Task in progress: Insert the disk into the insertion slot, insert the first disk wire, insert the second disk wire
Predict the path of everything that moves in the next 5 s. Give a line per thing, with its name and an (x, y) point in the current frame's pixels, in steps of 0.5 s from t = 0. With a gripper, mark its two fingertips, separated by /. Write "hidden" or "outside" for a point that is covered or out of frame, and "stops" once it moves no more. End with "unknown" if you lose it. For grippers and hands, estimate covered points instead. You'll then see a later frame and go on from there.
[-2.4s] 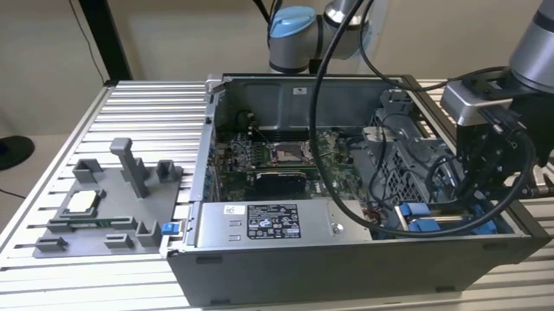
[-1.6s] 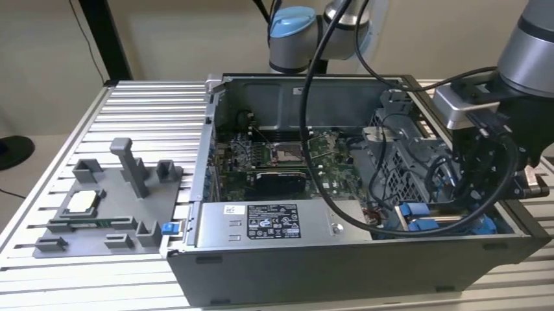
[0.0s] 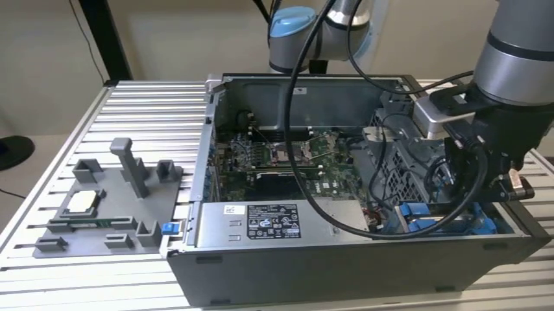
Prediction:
gripper: (467, 159)/(467, 159) (465, 159)/(465, 159) (465, 159)/(465, 159) (464, 159)/(464, 159) (464, 160)/(464, 160) (464, 160)/(464, 160) (462, 161)/(462, 161) (461, 163)/(461, 163) (448, 140)/(482, 179) (449, 139)/(484, 177) (456, 131)/(492, 170)

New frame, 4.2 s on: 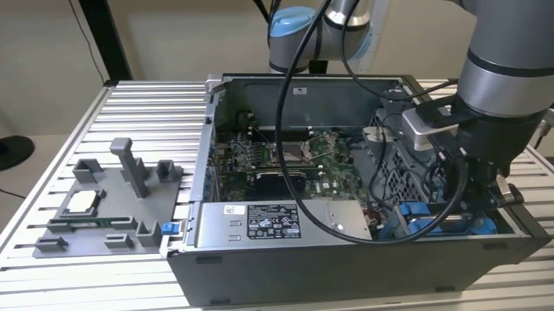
gripper: (448, 140)/(482, 179) (452, 136)/(487, 175) (458, 128)/(495, 168) (462, 124)/(500, 164) (463, 123)/(502, 162) (463, 123)/(502, 162) (462, 123)/(501, 163) (470, 122)/(509, 161) (477, 121)/(517, 159) stops

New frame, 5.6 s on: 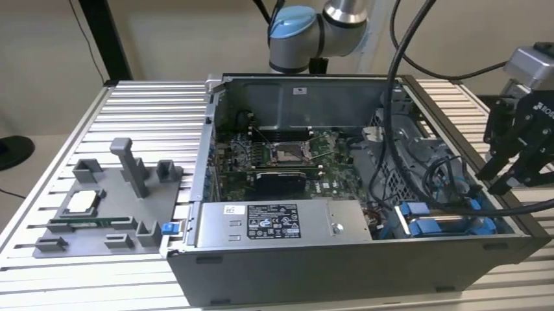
black disk data cable with blue band: (450, 168) (450, 168) (450, 168) (450, 168) (450, 168) (450, 168) (450, 168) (450, 168) (450, 164) (447, 161) (438, 160)
gripper: (478, 121)/(517, 159) (477, 121)/(517, 159) (478, 121)/(517, 159) (474, 121)/(512, 158) (471, 122)/(509, 159) (470, 123)/(507, 161) (481, 147)/(481, 147) (480, 147)/(480, 147) (482, 143)/(482, 143) (482, 139)/(482, 139) (476, 137)/(476, 137)

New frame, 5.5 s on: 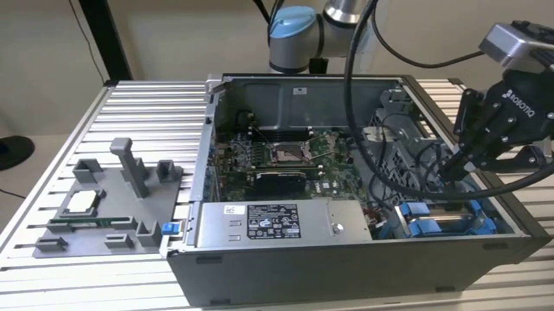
black disk data cable with blue band: (429, 158) (431, 159) (433, 160) (435, 162) (433, 163) (430, 165) (428, 169) (428, 171) stops
gripper: (466, 140)/(466, 140) (465, 142)/(465, 142) (469, 142)/(469, 142) (469, 143)/(469, 143) (464, 146)/(464, 146) (462, 148)/(462, 148) (460, 151)/(460, 151) (461, 152)/(461, 152) stops

